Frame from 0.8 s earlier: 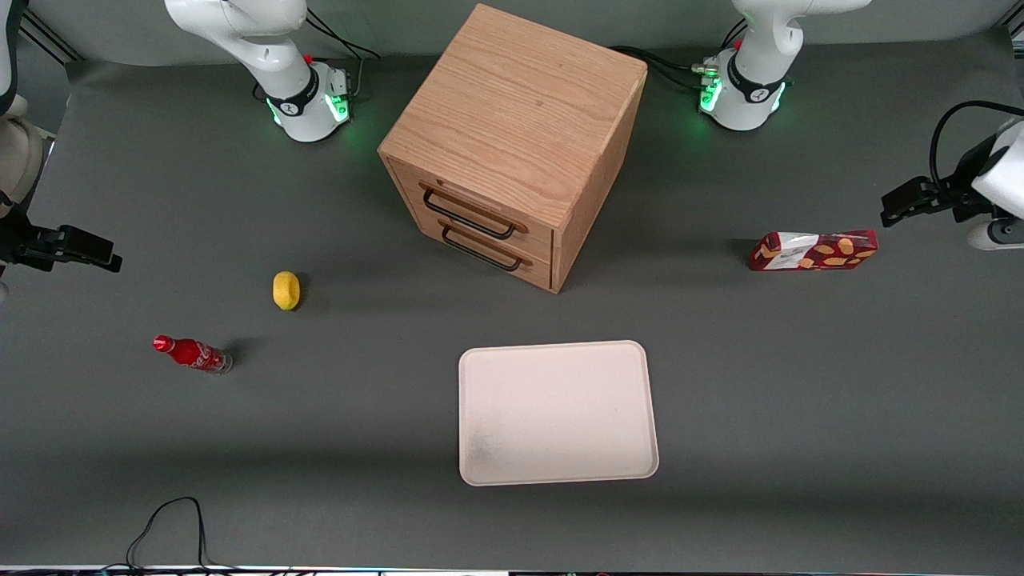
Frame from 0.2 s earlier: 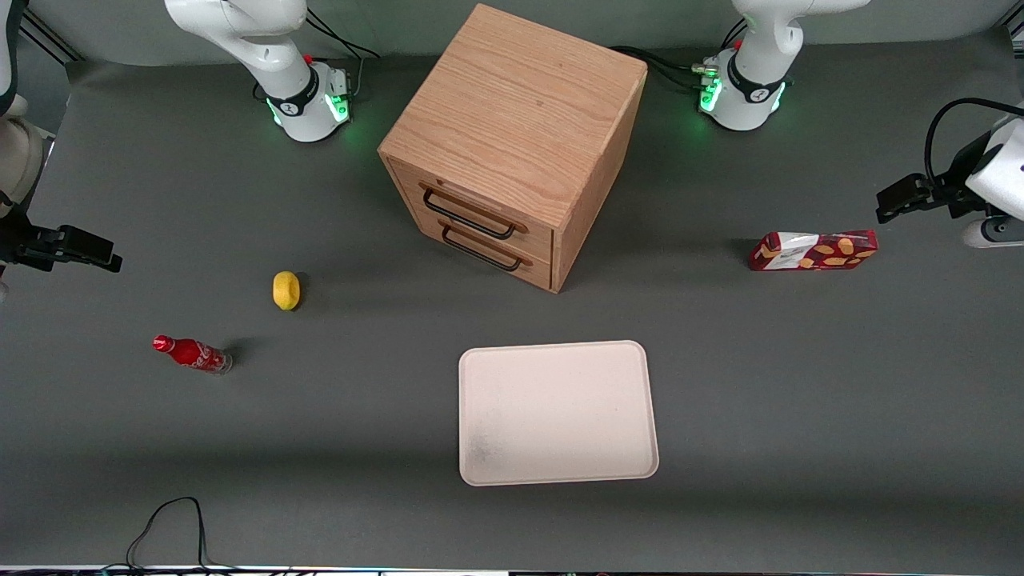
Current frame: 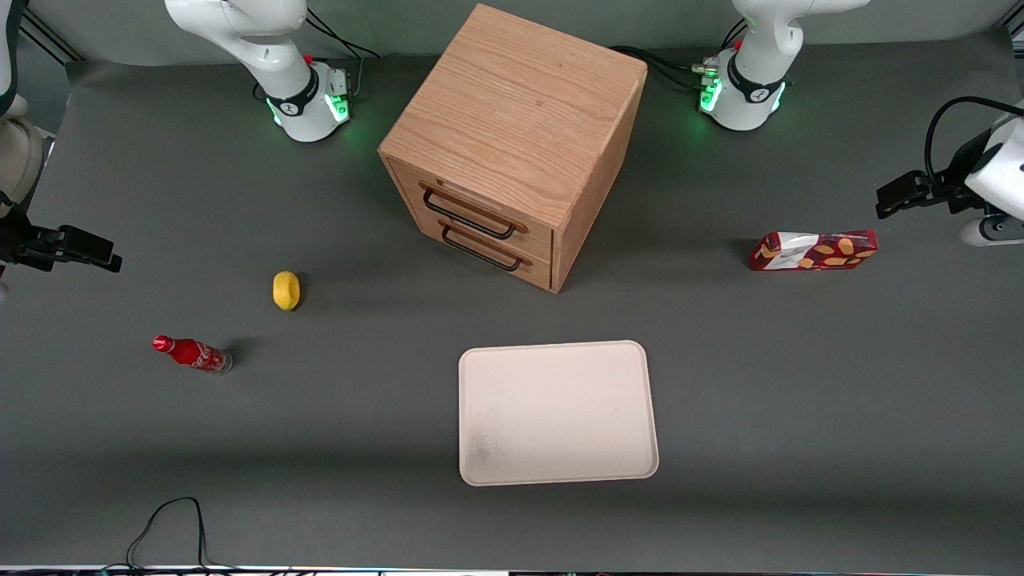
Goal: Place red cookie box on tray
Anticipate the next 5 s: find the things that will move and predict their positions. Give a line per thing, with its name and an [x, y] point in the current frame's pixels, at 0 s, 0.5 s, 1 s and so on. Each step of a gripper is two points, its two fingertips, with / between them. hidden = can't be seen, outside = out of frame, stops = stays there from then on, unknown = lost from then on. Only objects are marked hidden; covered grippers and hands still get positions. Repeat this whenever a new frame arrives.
red cookie box: [814, 251] [814, 251] [814, 251] [814, 251] [814, 251] [814, 251] [814, 251] [814, 251] [814, 251] [814, 252] [834, 246]
gripper: [881, 213]/[948, 207] [894, 207]/[961, 200] [887, 189]/[954, 196] [923, 170]/[970, 216] [912, 154]/[938, 205] [890, 163]/[908, 213] [843, 204]/[855, 247] [816, 230]/[823, 271] [817, 231]/[825, 271] [816, 246]/[818, 259] [821, 249]/[821, 250]

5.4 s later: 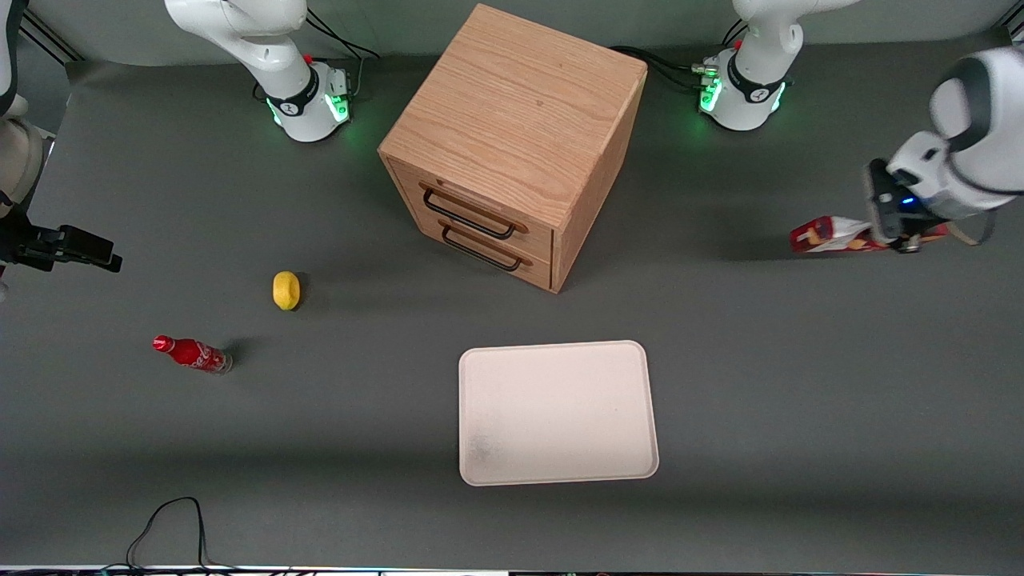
red cookie box: [867, 234] [877, 236] [888, 238] [898, 240] [756, 308] [635, 369] [634, 388] [632, 402] stops
gripper: [870, 230]/[870, 232] [951, 211]/[952, 213] [954, 229]/[956, 230] [893, 239]/[895, 240] [742, 300]/[744, 300] [624, 370]/[625, 370] [628, 402]/[630, 402] [627, 402]/[631, 401] [614, 401]/[652, 396] [703, 375]/[759, 369] [810, 300]/[869, 290]

